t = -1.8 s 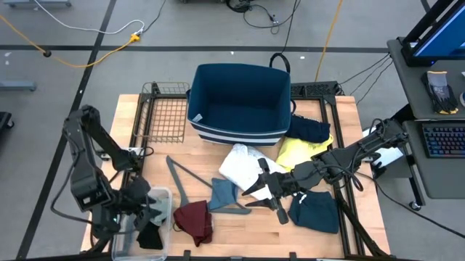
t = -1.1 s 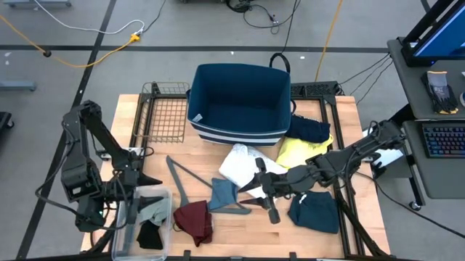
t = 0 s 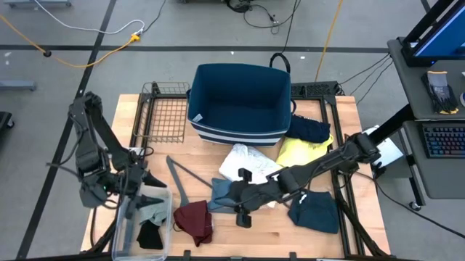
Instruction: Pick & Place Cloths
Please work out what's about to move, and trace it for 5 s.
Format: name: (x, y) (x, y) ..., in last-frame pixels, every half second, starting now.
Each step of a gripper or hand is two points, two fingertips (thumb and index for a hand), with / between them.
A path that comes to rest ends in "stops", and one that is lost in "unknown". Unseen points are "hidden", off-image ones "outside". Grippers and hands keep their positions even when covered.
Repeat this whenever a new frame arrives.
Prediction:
robot's left gripper: (167, 188)/(164, 201) (165, 187)/(160, 201) (164, 191)/(158, 205) (164, 191)/(158, 205) (164, 191)/(158, 205) (164, 191)/(158, 205) (164, 191)/(158, 205) (164, 191)/(159, 205) (166, 185)/(162, 199) (180, 177)/(177, 193) (203, 183)/(201, 200)
robot's right gripper: (225, 205)/(226, 197) (224, 200)/(228, 194) (224, 196)/(229, 192) (226, 193)/(231, 190) (225, 192)/(230, 189) (223, 192)/(228, 189) (224, 192)/(228, 190) (225, 189)/(225, 189) (224, 184)/(224, 184) (222, 183)/(222, 183) (222, 189)/(222, 189)

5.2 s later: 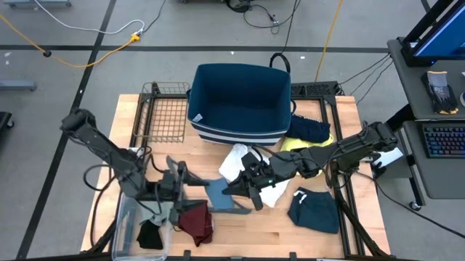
blue sock: (219, 194) (222, 196) (227, 194) (227, 191) (207, 207) (175, 205) (153, 207) (134, 214) (140, 218) (147, 219) (146, 220)
robot's left gripper: (209, 185)/(207, 202) (217, 189)/(218, 207) (221, 186)/(223, 203) (226, 186)/(227, 190) (210, 204)/(210, 204) (172, 202)/(171, 203) (144, 198)/(144, 198) (132, 211)/(132, 211) (140, 218)/(140, 218) (151, 218)/(151, 219) (148, 216)/(149, 217)
robot's right gripper: (223, 191)/(223, 191) (223, 192)/(223, 192) (222, 189)/(222, 189) (222, 188)/(222, 188) (227, 200)/(226, 197) stops

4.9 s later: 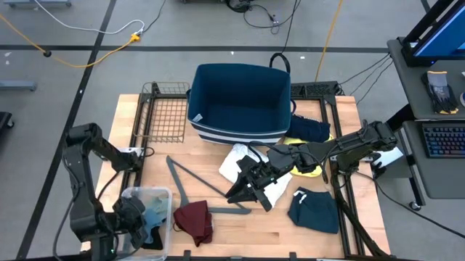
robot's left gripper: (148, 218)/(149, 219) (149, 214)/(150, 215) (144, 210)/(151, 221) (141, 212)/(147, 227) (155, 208)/(159, 225) (180, 207)/(180, 227) (201, 210)/(201, 230) (201, 215)/(205, 231) (199, 212)/(208, 226) (197, 203)/(208, 214) (191, 207)/(203, 216)
robot's right gripper: (228, 201)/(226, 197) (228, 201)/(226, 198) (228, 202)/(226, 198) (231, 203)/(228, 199) (234, 204)/(232, 199) (238, 208)/(236, 203) (243, 210)/(241, 206) (249, 200)/(247, 196) (264, 198)/(262, 193) (273, 195)/(270, 190) (275, 198)/(272, 193)

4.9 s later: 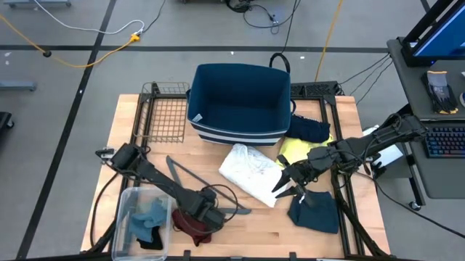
maroon garment: (194, 222) (194, 222) (197, 217) (217, 201) (228, 212) (226, 194) (190, 129) (166, 84) (151, 68) (153, 83) (158, 101)
robot's left gripper: (192, 206)/(203, 216) (196, 210)/(199, 212) (200, 208)/(200, 208) (213, 192)/(214, 192) (219, 203)/(219, 203) (218, 188)/(218, 188) (179, 117)/(179, 117) (159, 73)/(159, 73) (143, 56)/(143, 56) (147, 75)/(147, 75) (161, 88)/(161, 88)
robot's right gripper: (275, 198)/(272, 193) (275, 198)/(272, 193) (275, 198)/(272, 193) (275, 198)/(272, 193) (275, 198)/(272, 193) (275, 198)/(272, 193) (274, 196)/(271, 192) (273, 175)/(271, 170) (286, 167)/(284, 162) stops

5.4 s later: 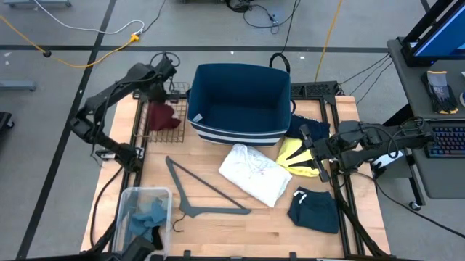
gloved human hand: (153, 247)/(147, 232) (152, 247)/(147, 232) (140, 254)/(137, 235) outside outside outside outside outside outside outside outside
robot's left gripper: (159, 101)/(159, 101) (158, 105)/(161, 105) (155, 103)/(164, 103) (155, 84)/(160, 84) (172, 80)/(174, 82) stops
robot's right gripper: (288, 166)/(286, 161) (288, 166)/(286, 161) (287, 152)/(286, 147) (292, 139)/(293, 135) (298, 139)/(298, 138) (311, 141)/(311, 141) (312, 144)/(315, 139) (317, 143)/(328, 135) (320, 136)/(333, 133) (314, 135)/(327, 136) (309, 132)/(320, 134)

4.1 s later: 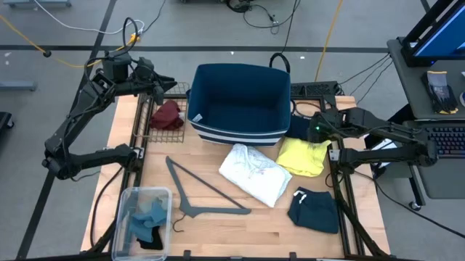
navy garment: (307, 129) (306, 129) (305, 129) (305, 128) (306, 121) (308, 113) (312, 99) (308, 100) (308, 125) (293, 146) (268, 160)
robot's left gripper: (174, 80)/(176, 83) (174, 80)/(176, 83) (174, 80)/(176, 83) (174, 80)/(176, 83) (174, 80)/(176, 83) (176, 83)/(177, 86) (180, 90)/(181, 92) (196, 93)/(195, 95) (227, 118)/(225, 121) (245, 122)/(239, 132) (249, 125)/(244, 137)
robot's right gripper: (320, 134)/(333, 133) (314, 135)/(327, 136) (308, 130)/(319, 133) (314, 134)/(315, 135) (315, 128)/(315, 128) (316, 105)/(316, 105) (323, 82)/(323, 82) (324, 84)/(324, 84) (327, 108)/(327, 108) (307, 132)/(307, 132) (279, 146)/(279, 146)

